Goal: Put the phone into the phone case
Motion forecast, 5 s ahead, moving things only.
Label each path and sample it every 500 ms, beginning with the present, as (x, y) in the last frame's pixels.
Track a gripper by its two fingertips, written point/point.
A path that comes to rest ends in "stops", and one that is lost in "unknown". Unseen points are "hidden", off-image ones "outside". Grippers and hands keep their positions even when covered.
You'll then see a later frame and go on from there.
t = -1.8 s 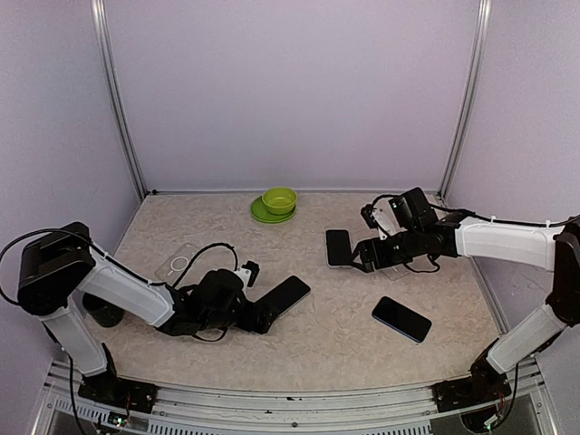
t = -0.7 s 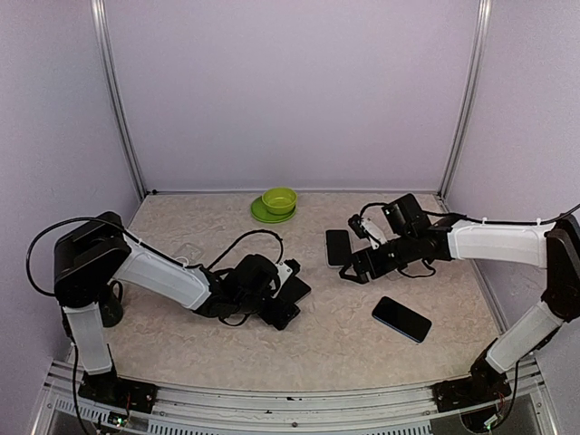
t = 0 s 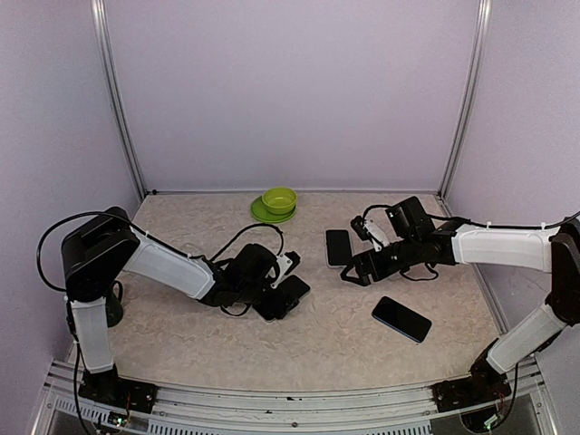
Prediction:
black smartphone: (282, 298) (282, 298) (283, 300) (283, 302) (287, 303) (290, 305) (290, 306) (290, 307) (292, 309) (304, 292) (316, 272)
robot's left gripper: (275, 285)/(297, 304) (278, 288)/(296, 303) (274, 294)/(292, 310) (275, 298)/(294, 315) (281, 295)/(300, 313) (284, 296)/(304, 315) (283, 294)/(302, 314) (280, 294)/(302, 315) (273, 288)/(300, 312) (265, 277)/(292, 296) (265, 274)/(285, 286)
robot's right gripper: (342, 277)/(361, 269) (340, 275)/(358, 268) (333, 278)/(351, 275) (319, 284)/(336, 283) (307, 286)/(323, 287) (296, 294)/(308, 295) (295, 293)/(300, 294) (295, 295)/(297, 295) (297, 295)/(299, 296) (308, 285)/(310, 284) (335, 258)/(335, 257)

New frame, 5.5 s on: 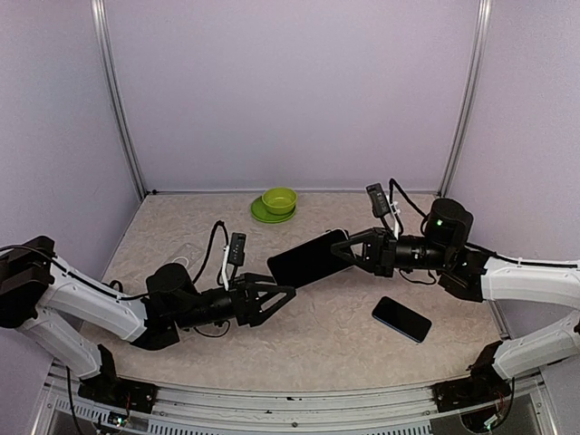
black smartphone: (311, 259) (305, 271) (305, 275) (304, 277) (304, 278) (295, 283) (279, 294) (266, 296) (260, 297) stops
robot's left gripper: (287, 282)/(294, 291) (297, 283)/(299, 288) (298, 285)/(299, 288) (299, 287)/(300, 288) (299, 288)/(300, 289) (287, 287)/(288, 287) (274, 302)/(275, 303) (262, 303)/(263, 304) (257, 304)/(258, 305) stops
robot's right gripper: (332, 249)/(332, 247) (326, 259)/(326, 258) (326, 263)/(325, 262) (326, 265)/(326, 264) (327, 265)/(327, 263) (334, 242)/(344, 234) (368, 232)/(386, 233) (375, 236)/(392, 235) (383, 243)/(397, 242) (385, 242)/(388, 242) (389, 238)/(389, 238)

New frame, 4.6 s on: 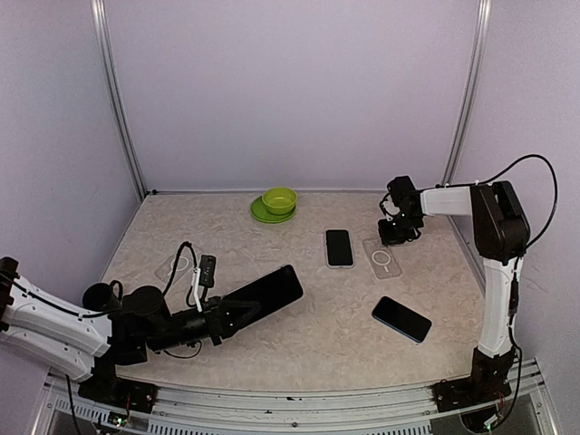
black smartphone: (260, 298) (258, 297) (240, 292) (231, 290) (231, 292) (232, 293) (231, 292) (231, 291) (229, 290) (226, 288) (224, 291)
clear phone case with white ring: (382, 257) (383, 250) (359, 261) (332, 301) (328, 305) (327, 307) (327, 307) (326, 307) (316, 305) (298, 300) (297, 298)
robot's left gripper: (257, 304)/(259, 305) (256, 303)/(258, 304) (237, 299)/(238, 299) (228, 296)/(230, 297) (229, 298)/(231, 299) (230, 299)/(231, 300) (230, 299)/(231, 299) (229, 298)/(231, 299) (229, 298)/(230, 298) (224, 294)/(226, 294) (221, 297)/(222, 297)
robot's right gripper: (386, 242)/(387, 242) (389, 233)/(390, 233) (366, 240)/(367, 240) (339, 278)/(340, 278) (334, 284)/(338, 284) (334, 282)/(343, 282) (335, 307)/(353, 305) (329, 319)/(347, 316) (317, 327)/(334, 324) (271, 326)/(287, 321) (290, 317)/(315, 307)

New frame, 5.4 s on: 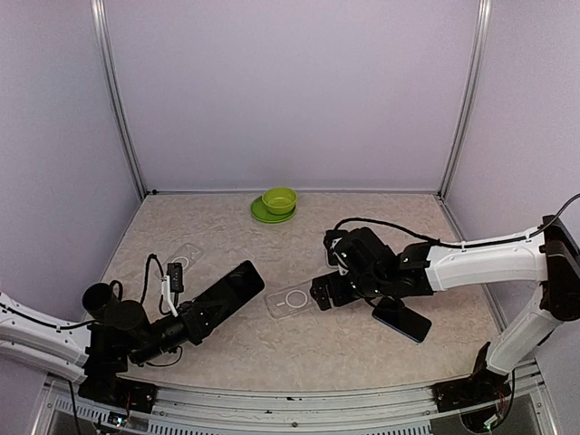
black smartphone: (227, 295) (242, 289) (253, 288) (266, 293) (274, 294) (277, 291) (280, 292) (283, 292) (286, 293) stops
robot's left gripper: (226, 302)/(227, 302) (241, 295)/(243, 295) (255, 291)/(258, 291) (269, 298)/(271, 298) (273, 300)/(275, 299) (276, 302)/(278, 301) (279, 294)/(281, 293) (283, 298)/(285, 296) (285, 298)/(287, 296) stops
robot's right gripper: (311, 293)/(346, 281) (330, 274)/(365, 263) (316, 270)/(346, 259) (311, 269)/(338, 259) (310, 276)/(337, 266) (309, 280)/(334, 271) (308, 285)/(333, 277) (306, 290)/(330, 283) (305, 298)/(330, 291) (302, 297)/(326, 290) (302, 296)/(325, 290)

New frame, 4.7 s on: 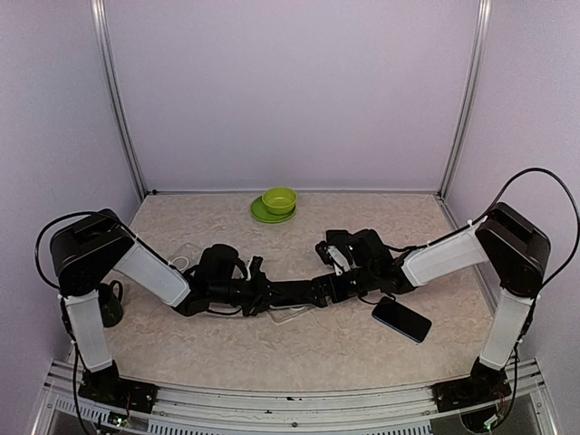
black smartphone: (288, 294) (290, 295) (290, 295) (290, 295) (291, 295) (292, 296) (294, 297) (299, 295) (303, 297) (307, 298) (310, 298)
clear phone case with white ring: (296, 302) (296, 302) (295, 301) (294, 301) (294, 301) (294, 301) (296, 302) (300, 300) (304, 300) (308, 300) (311, 300)
robot's left gripper: (287, 299)/(288, 297) (286, 301)/(287, 299) (287, 302)/(288, 299) (289, 302)/(290, 300) (289, 303)/(290, 300) (289, 303)/(289, 301) (288, 304)/(289, 302) (292, 302)/(293, 300) (298, 305)/(299, 304) (301, 305)/(302, 303) (303, 304)/(304, 303)
robot's right gripper: (302, 296)/(325, 290) (302, 296)/(325, 290) (300, 296)/(323, 291) (297, 296)/(320, 291) (297, 296)/(319, 290) (297, 297)/(320, 291) (304, 297)/(326, 293) (307, 293)/(327, 292) (306, 295)/(319, 298) stops

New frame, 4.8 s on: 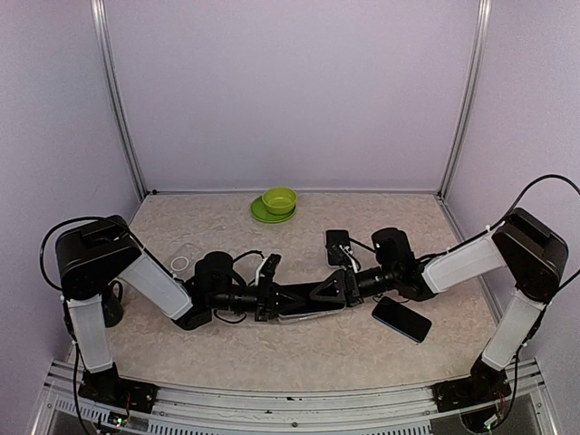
black smartphone: (310, 298) (312, 297) (313, 295) (312, 295) (311, 295) (314, 302) (317, 309) (321, 316) (322, 318) (324, 321) (325, 323)
clear phone case with white ring: (311, 300) (313, 299) (314, 297) (313, 297) (312, 297) (315, 304) (318, 310) (321, 317) (322, 319) (324, 321) (325, 323)
robot's left gripper: (303, 304)/(303, 303) (304, 303)/(304, 301) (304, 301)/(305, 299) (300, 299)/(301, 296) (288, 295)/(289, 290) (276, 291)/(279, 286) (274, 298)/(278, 294) (280, 306)/(284, 303) (287, 310)/(288, 307) (291, 319)/(291, 318) (291, 320)/(292, 320)
robot's right gripper: (311, 296)/(317, 300) (312, 296)/(316, 299) (314, 294)/(315, 296) (313, 294)/(314, 295) (313, 294)/(313, 295) (315, 294)/(316, 294) (325, 306)/(325, 306) (326, 314)/(326, 313) (328, 319)/(327, 317) stops

